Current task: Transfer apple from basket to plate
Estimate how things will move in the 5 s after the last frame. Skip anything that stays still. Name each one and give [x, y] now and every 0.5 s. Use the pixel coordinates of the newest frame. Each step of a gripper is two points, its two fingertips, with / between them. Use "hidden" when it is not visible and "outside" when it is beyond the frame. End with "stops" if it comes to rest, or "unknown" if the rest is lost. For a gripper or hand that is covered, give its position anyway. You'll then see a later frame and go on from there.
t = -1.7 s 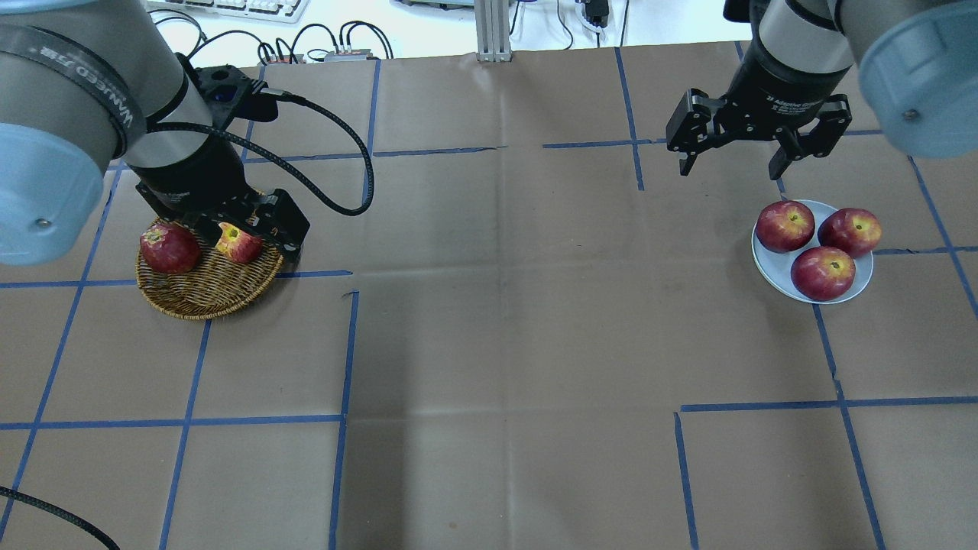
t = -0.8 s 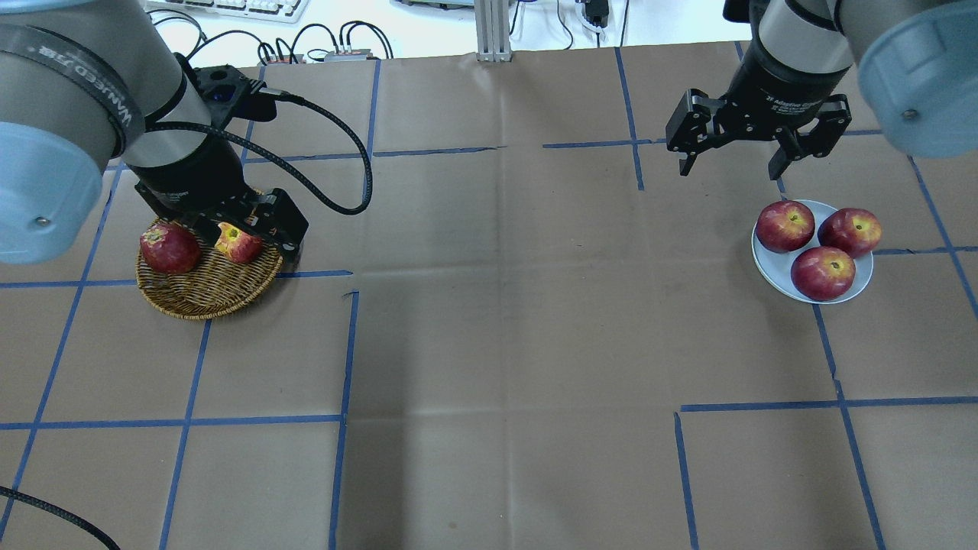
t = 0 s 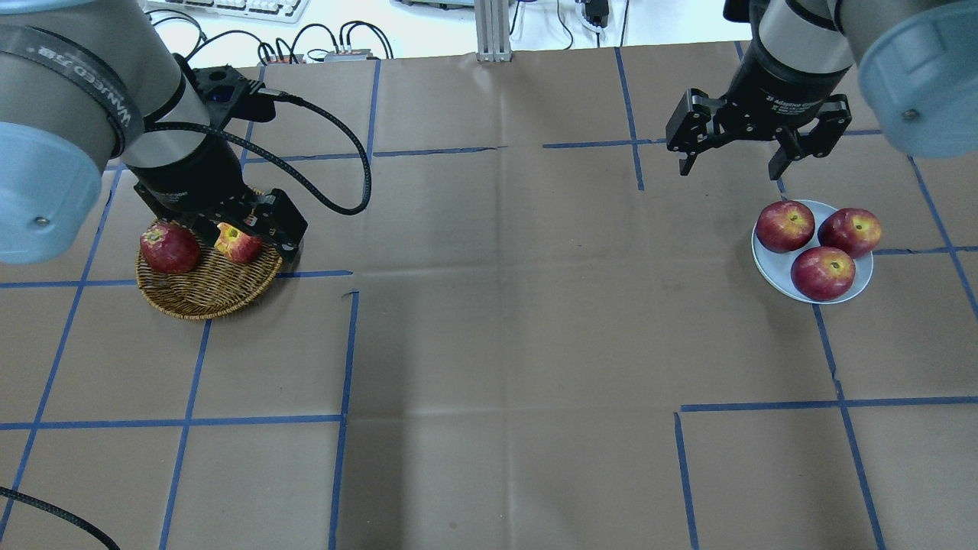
red-yellow apple: [237, 240] [237, 240] [237, 240] [237, 240] [237, 240] [237, 240] [236, 241] [258, 233] [326, 226] [428, 237] [512, 246]
robot's left gripper: [218, 241]/[290, 255] [219, 240]/[285, 261] [206, 222]/[255, 247] [207, 217]/[245, 245] [216, 224]/[251, 252] [222, 230]/[256, 257] [231, 238]/[259, 261] [238, 228]/[262, 242] [328, 220]/[358, 228] [445, 238]/[477, 241] [497, 246]/[527, 249]

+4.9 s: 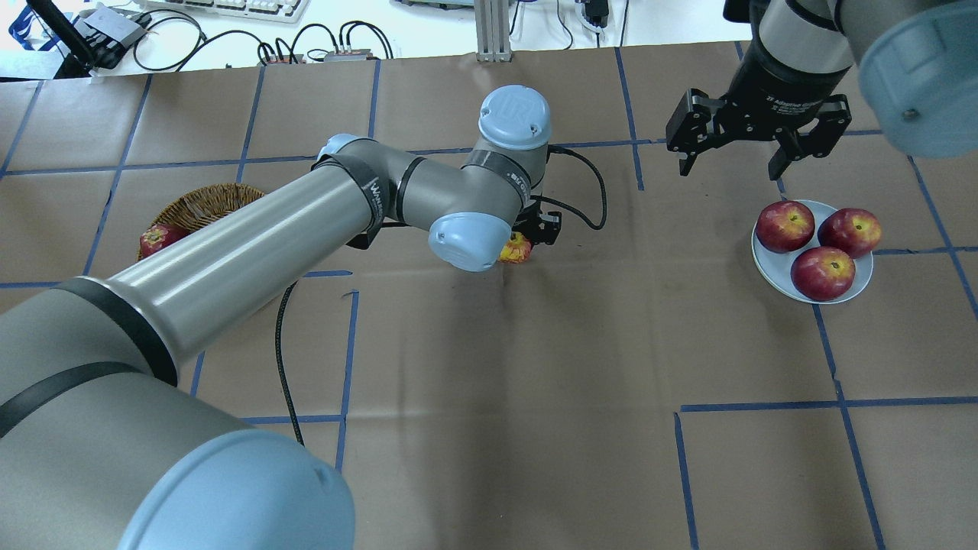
red-yellow apple: [512, 246] [512, 246] [512, 246] [512, 246] [512, 246] [512, 246] [512, 246] [512, 246] [513, 245] [514, 244] [562, 206]
robot's left gripper: [494, 244]/[525, 247] [497, 249]/[529, 252] [483, 219]/[536, 223] [364, 178]/[433, 187] [196, 191]/[280, 198] [160, 215]/[244, 221] [161, 217]/[245, 223] [169, 234]/[252, 239] stops
robot's right gripper: [687, 168]/[768, 172] [686, 168]/[768, 172] [686, 168]/[768, 172] [687, 168]/[768, 172] [666, 167]/[747, 171] [547, 183]/[617, 183] [494, 207]/[553, 209] [490, 224]/[543, 225] [493, 241]/[545, 241] [502, 241]/[536, 242] [535, 202]/[571, 201]

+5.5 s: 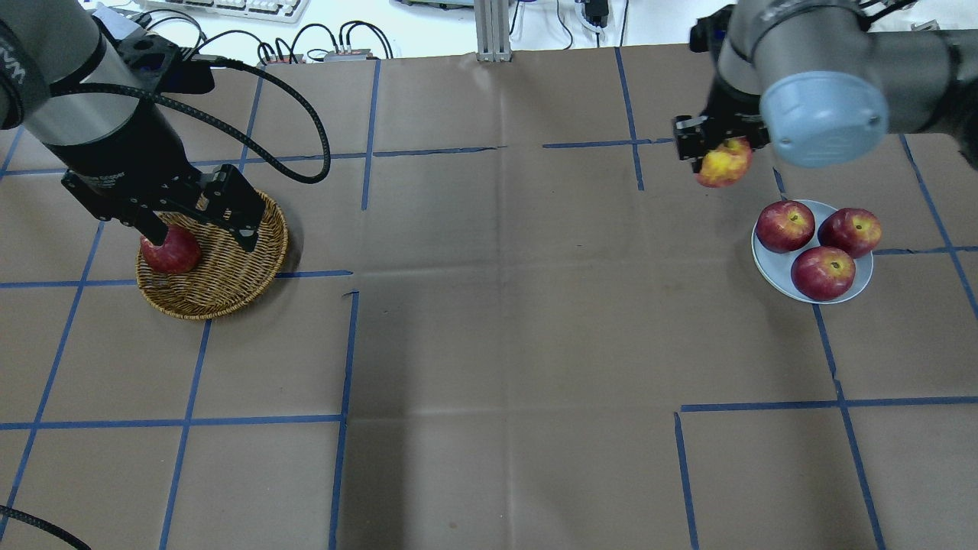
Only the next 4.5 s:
red-yellow apple: [724, 160] [849, 188] [858, 203] [851, 218] [846, 223] [837, 223] stops
robot's right gripper: [692, 164]/[734, 158] [826, 191]/[865, 180] [833, 215]/[869, 205] [827, 221]/[862, 211] [822, 226]/[859, 216] [823, 215]/[880, 199] [806, 174]/[872, 159] [727, 179]/[805, 176] [689, 174]/[772, 175] [690, 169]/[772, 170]

